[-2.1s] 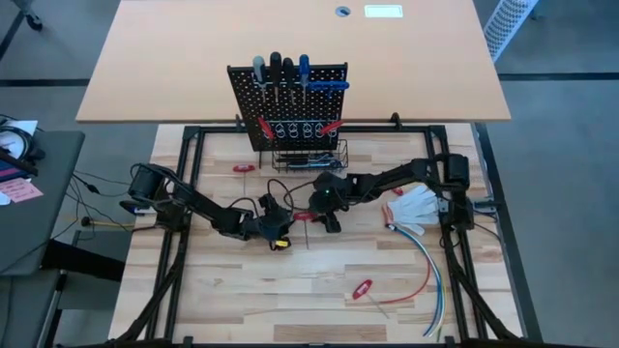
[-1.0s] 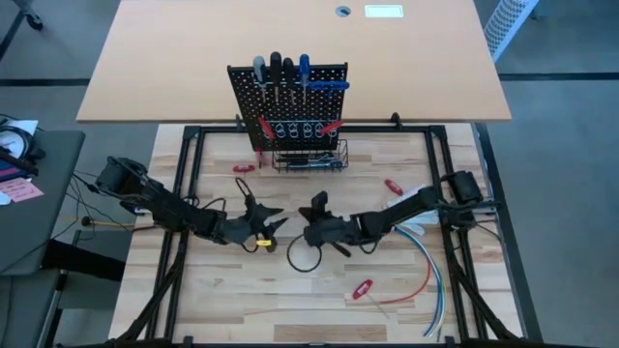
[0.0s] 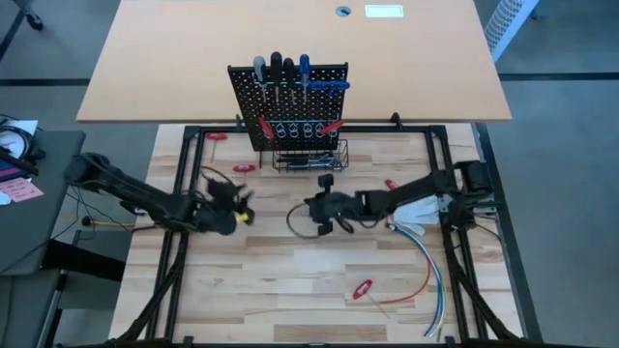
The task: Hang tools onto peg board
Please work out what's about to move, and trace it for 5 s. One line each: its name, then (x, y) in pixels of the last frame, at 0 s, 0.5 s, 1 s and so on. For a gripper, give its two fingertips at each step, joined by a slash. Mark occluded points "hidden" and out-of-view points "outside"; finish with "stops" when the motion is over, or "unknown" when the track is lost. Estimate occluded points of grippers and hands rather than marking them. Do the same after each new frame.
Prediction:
robot's left gripper: (251, 187)/(258, 193) (222, 165)/(230, 166) (213, 148)/(221, 150) (216, 150)/(223, 151) (212, 145)/(219, 148) (213, 145)/(216, 145) (211, 147)/(216, 149) (213, 152)/(218, 154) (216, 161)/(219, 162) (207, 156)/(210, 156) (207, 152)/(211, 152)
robot's right gripper: (305, 201)/(305, 201) (312, 245)/(312, 244) (314, 250)/(314, 249) (314, 248)/(314, 247) (315, 248)/(315, 248) (316, 249)/(316, 248) stops

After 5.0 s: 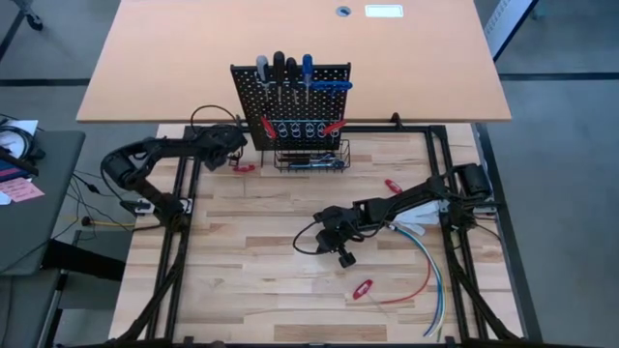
red T-handle hex key: hidden (216, 141) (216, 141) (216, 141) (216, 141) (215, 141) (215, 146) (223, 168) (230, 200) (240, 218) (240, 218)
robot's left gripper: (207, 152)/(211, 152) (212, 158)/(215, 159) (210, 169)/(213, 170) (211, 171)/(214, 171) (209, 164)/(215, 164) (209, 167)/(212, 166) (212, 174)/(212, 174) (214, 193)/(214, 193) (217, 225)/(217, 225) (226, 233)/(232, 235) (222, 227)/(226, 234)
robot's right gripper: (317, 253)/(317, 253) (317, 253)/(317, 253) (317, 253)/(317, 253) (317, 253)/(317, 253) (317, 253)/(317, 253) (317, 253)/(317, 252) (317, 253)/(316, 252) (317, 253)/(316, 252) (313, 248)/(312, 247) (307, 241)/(307, 241) (305, 240)/(304, 240)

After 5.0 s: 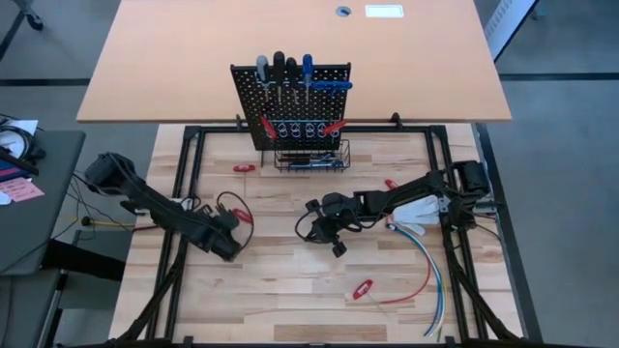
red T-handle hex key: (240, 218) (292, 254) (332, 281) (321, 274) (311, 267) (308, 258) (308, 250) (307, 250) (308, 250) (305, 246) (302, 241)
robot's left gripper: (222, 227)/(226, 234) (255, 230)/(258, 234) (275, 222)/(277, 227) (301, 251)/(302, 256) (295, 258)/(295, 263) (293, 260)/(293, 266) (291, 260)/(291, 265) (280, 246)/(281, 251) (280, 244)/(282, 249) (287, 246)/(288, 251) (289, 236)/(292, 246)
robot's right gripper: (305, 240)/(304, 240) (306, 241)/(305, 240) (337, 253)/(337, 253) (345, 289)/(345, 289) (315, 233)/(315, 232) (326, 291)/(326, 291) (313, 233)/(313, 232) (301, 240)/(301, 237) (312, 249)/(307, 234) (311, 249)/(306, 238) (309, 246)/(308, 242)

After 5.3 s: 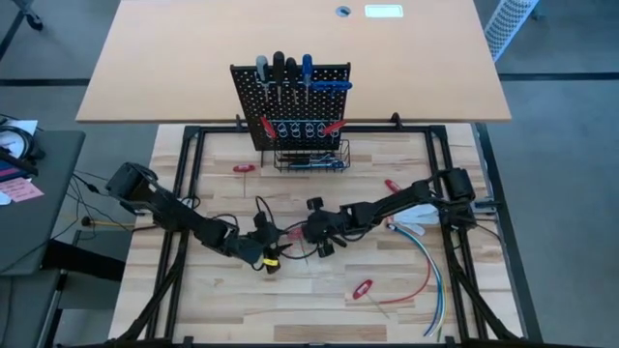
red T-handle hex key: (300, 239) (292, 232) (285, 225) (278, 218) (279, 214) (280, 210) (282, 208) (286, 211) (290, 215) stops
robot's left gripper: (289, 234)/(292, 245) (279, 217)/(285, 226) (278, 217)/(284, 227) (255, 204)/(260, 212) (266, 213)/(266, 217) (267, 216)/(267, 217) (273, 210)/(273, 210) (272, 213)/(272, 213) (270, 210)/(274, 218) (286, 209)/(290, 224) (288, 213)/(289, 219)
robot's right gripper: (304, 234)/(304, 230) (297, 220)/(297, 217) (293, 220)/(293, 220) (289, 231)/(288, 220) (297, 239)/(294, 226) (293, 237)/(291, 224) (281, 229)/(281, 216) (279, 217)/(280, 211) (294, 211)/(294, 209) (294, 218)/(294, 215) (294, 218)/(294, 215)

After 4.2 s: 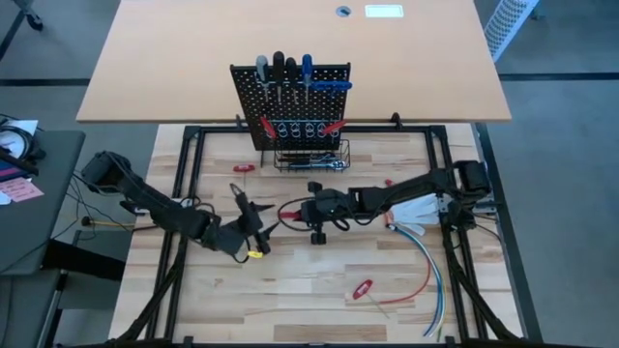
red T-handle hex key: (291, 217) (291, 218) (288, 214) (277, 189) (274, 143) (279, 117) (284, 117) (284, 125) stops
robot's left gripper: (274, 205)/(280, 218) (287, 211)/(290, 223) (289, 216)/(290, 218) (271, 188)/(273, 190) (257, 124)/(259, 126) (274, 116)/(276, 118) (281, 114)/(283, 115) (279, 116)/(283, 118) (282, 124)/(289, 130) (254, 166)/(259, 172) (237, 177)/(245, 181)
robot's right gripper: (294, 216)/(294, 214) (294, 218)/(294, 215) (295, 220)/(295, 217) (305, 205)/(306, 197) stops

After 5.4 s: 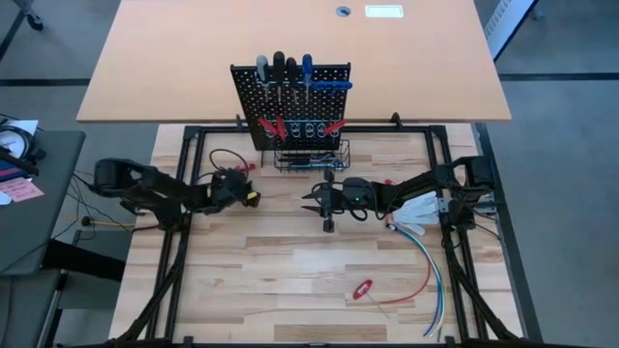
red T-handle hex key: (281, 129) (294, 131) (302, 132) (301, 132) (299, 131) (294, 129) stops
red T-handle hex key: (245, 171) (253, 186) (258, 199) (260, 208) (261, 214) (261, 215) (262, 216) (267, 223) (276, 233) (279, 240) (281, 245)
black pegboard with wire basket: (295, 113) (306, 114) (312, 115) (312, 115) (310, 114) (306, 113) stops
robot's left gripper: (245, 180)/(251, 184) (253, 205)/(254, 205) (246, 208)/(246, 208) (253, 220)/(253, 220) (253, 223)/(253, 223) (253, 223)/(253, 223) (253, 226)/(253, 226) (252, 227)/(252, 227) (265, 247)/(265, 247) (265, 252)/(265, 252) (267, 242)/(267, 243)
robot's right gripper: (302, 206)/(302, 198) (303, 209)/(303, 201) (307, 206)/(308, 199) (309, 181)/(310, 177) (307, 171)/(308, 167) (297, 168)/(298, 164) (291, 172)/(292, 168) (311, 194)/(311, 194) (302, 244)/(298, 231) (284, 259)/(275, 244) (281, 243)/(280, 241)

